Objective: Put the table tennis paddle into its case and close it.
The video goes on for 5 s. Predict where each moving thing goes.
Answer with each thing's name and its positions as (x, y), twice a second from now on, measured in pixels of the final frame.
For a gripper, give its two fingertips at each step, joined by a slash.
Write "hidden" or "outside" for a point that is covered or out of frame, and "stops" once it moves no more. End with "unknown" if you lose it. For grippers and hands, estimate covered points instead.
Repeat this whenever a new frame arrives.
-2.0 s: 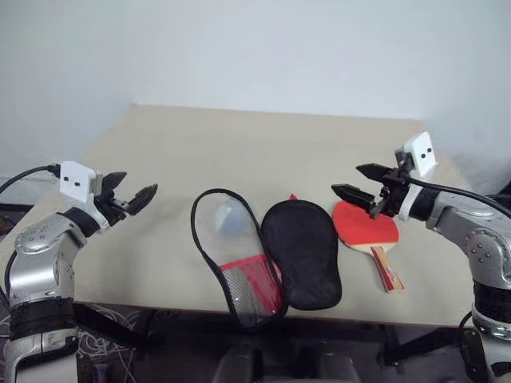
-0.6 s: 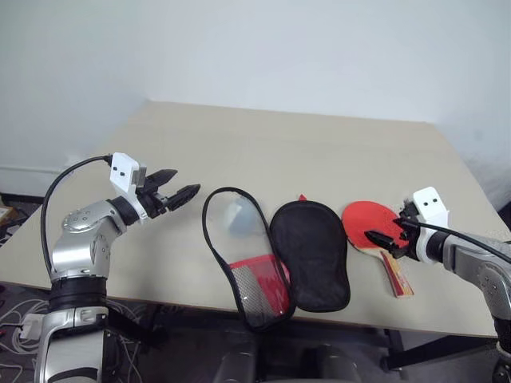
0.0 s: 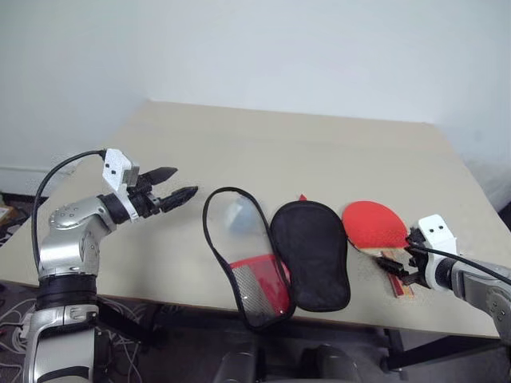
red table tennis paddle: (378, 240) (378, 240) (382, 232) (335, 208) (308, 230) (310, 238) (313, 234) (314, 231) (317, 234) stops
left gripper: (177, 169)/(198, 188) (183, 164)/(203, 184) (183, 161)/(204, 182) (184, 162)/(204, 183) (185, 166)/(204, 187) (188, 168)/(208, 190) (188, 168)/(208, 188) (188, 168)/(208, 188) (188, 171)/(208, 191) (187, 172)/(206, 193) (182, 178)/(199, 200)
right gripper: (403, 248)/(374, 259) (401, 255)/(374, 268) (397, 250)/(384, 254) (353, 230)/(340, 234) (330, 248)/(316, 253) (330, 258)/(318, 262) (333, 253)/(320, 257) (332, 250)/(319, 254) (335, 253)/(322, 257) (343, 246)/(330, 253) (359, 222)/(344, 237)

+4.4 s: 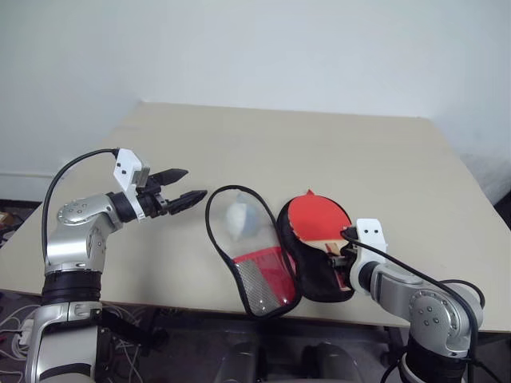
red and black paddle case: (283, 249) (282, 249) (281, 249) (283, 249) (285, 248) (313, 240) (318, 242) stops
left gripper: (188, 171)/(208, 191) (183, 177)/(201, 199) (177, 183)/(194, 206) (171, 202)/(180, 214) (211, 224)/(214, 228) (290, 216)/(293, 219) (314, 229)/(318, 233) (311, 253)/(315, 256) (308, 276)/(312, 280) (307, 271)/(310, 275) (311, 265)/(314, 269)
right gripper: (340, 251)/(327, 256) (356, 227)/(341, 240) (371, 203)/(354, 225) (385, 188)/(366, 214) (392, 188)/(371, 211) (392, 186)/(371, 209) (387, 188)/(365, 212) (378, 194)/(357, 217) (370, 199)/(348, 223) (364, 201)/(342, 223) (360, 199)/(336, 220)

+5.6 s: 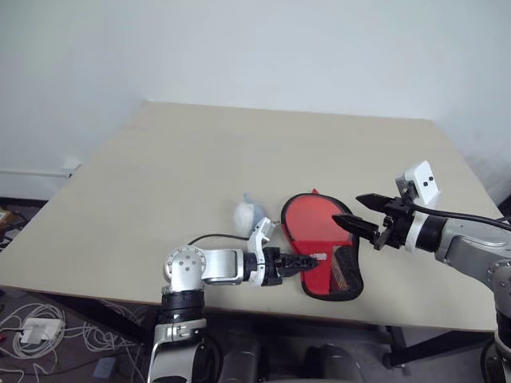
red table tennis paddle: (319, 234) (321, 235) (323, 236) (326, 252) (328, 288) stops
red and black paddle case: (322, 245) (324, 246) (325, 247) (329, 266) (329, 303) stops
blue and white plush zipper charm: (249, 217) (251, 217) (253, 217) (259, 222) (270, 234) (270, 233) (270, 233) (268, 234) (269, 233) (271, 238) (271, 242)
left gripper: (315, 259)/(319, 263) (314, 262)/(317, 266) (312, 265)/(316, 269) (313, 287)/(316, 291) (309, 325)/(311, 331) (313, 311)/(315, 316) (282, 248)/(289, 254) (246, 161)/(265, 172) (255, 199)/(271, 209) (267, 218)/(282, 230) (268, 225)/(283, 237)
right gripper: (355, 198)/(331, 216) (365, 208)/(346, 234) (375, 219)/(361, 251) (380, 222)/(371, 257) (368, 241)/(365, 279) (364, 235)/(359, 273) (354, 226)/(346, 262) (335, 217)/(323, 243) (315, 229)/(312, 233) (308, 248)/(306, 252) (309, 252)/(307, 255)

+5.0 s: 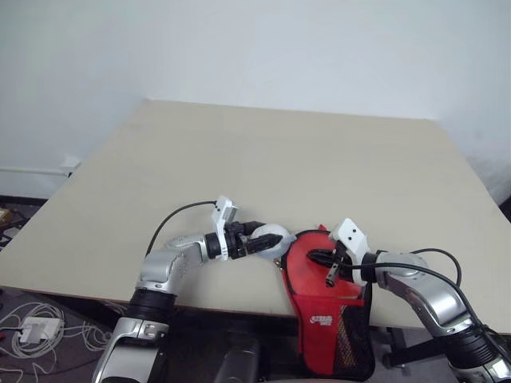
blue and white plush zipper charm: (271, 242) (268, 243) (269, 234) (270, 222) (271, 210) (289, 199) (305, 198) (316, 211) (326, 223) (335, 235) (335, 234)
left gripper: (268, 225)/(283, 237) (269, 235)/(273, 239) (269, 225)/(273, 229) (270, 213)/(274, 216) (270, 200)/(275, 203) (289, 189)/(293, 193) (304, 187)/(310, 193) (313, 196)/(321, 210) (323, 205)/(332, 227) (323, 213)/(330, 229) (307, 225)/(311, 230)
right gripper: (309, 252)/(307, 255) (310, 253)/(307, 256) (311, 253)/(309, 256) (312, 253)/(309, 256) (312, 253)/(310, 256) (312, 253)/(310, 256) (315, 256)/(313, 259) (323, 263)/(321, 267) (331, 271)/(328, 275) (338, 257)/(333, 274) (331, 218)/(323, 247)

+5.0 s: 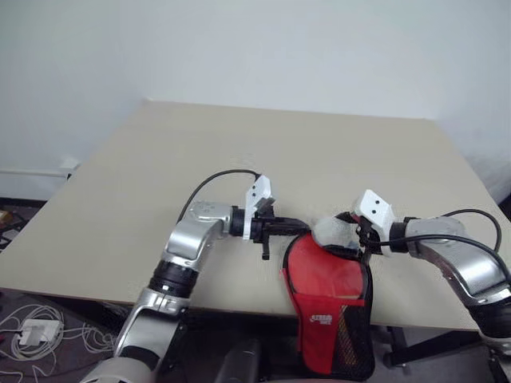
blue and white plush zipper charm: (335, 234) (332, 225) (329, 216) (329, 209) (343, 207) (370, 212) (382, 242) (393, 271) (398, 302) (402, 346) (392, 363)
left gripper: (307, 225)/(311, 230) (312, 239)/(315, 243) (316, 253)/(319, 257) (319, 255)/(323, 259) (320, 255)/(323, 258) (321, 255)/(324, 259) (322, 255)/(325, 259) (323, 255)/(326, 259) (323, 255)/(326, 259) (323, 254)/(326, 258) (319, 254)/(323, 258)
right gripper: (331, 218)/(323, 247) (331, 217)/(325, 233) (330, 215)/(327, 219) (330, 207)/(327, 211) (346, 205)/(343, 209) (373, 211)/(369, 215) (386, 236)/(382, 245) (399, 262)/(395, 275) (407, 291)/(404, 308) (409, 335)/(413, 355) (398, 353)/(408, 377)

